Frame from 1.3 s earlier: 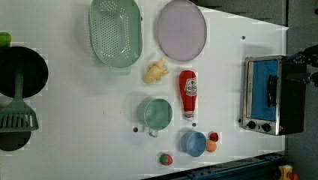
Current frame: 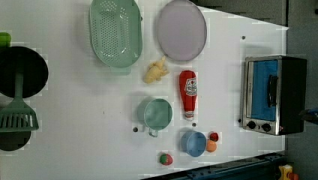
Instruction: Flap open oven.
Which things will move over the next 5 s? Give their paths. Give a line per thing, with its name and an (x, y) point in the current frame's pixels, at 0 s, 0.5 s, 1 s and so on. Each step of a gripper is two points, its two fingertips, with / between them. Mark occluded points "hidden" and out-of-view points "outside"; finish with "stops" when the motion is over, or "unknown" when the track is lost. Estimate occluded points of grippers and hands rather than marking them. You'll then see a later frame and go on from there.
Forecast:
blue oven door with black handle: (264, 91) (264, 91) (264, 91) (264, 91) (264, 91) (264, 91) (262, 91) (251, 90) (244, 90) (238, 89) (237, 89)
robot gripper: (299, 113)/(302, 118) (292, 105)/(294, 109) (285, 96)/(286, 99) (278, 91)/(279, 94) (274, 91)/(275, 93) (271, 91)/(272, 93) (262, 91)/(263, 94) (238, 90)/(239, 93) (226, 88)/(227, 91) (218, 85)/(219, 88) (248, 86)/(250, 90)

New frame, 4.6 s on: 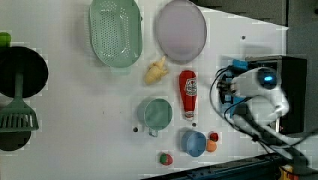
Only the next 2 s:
robot gripper: (217, 85)/(218, 88) (252, 86)/(254, 90) (288, 87)/(290, 92) (305, 88)/(307, 93) (302, 89)/(305, 93)

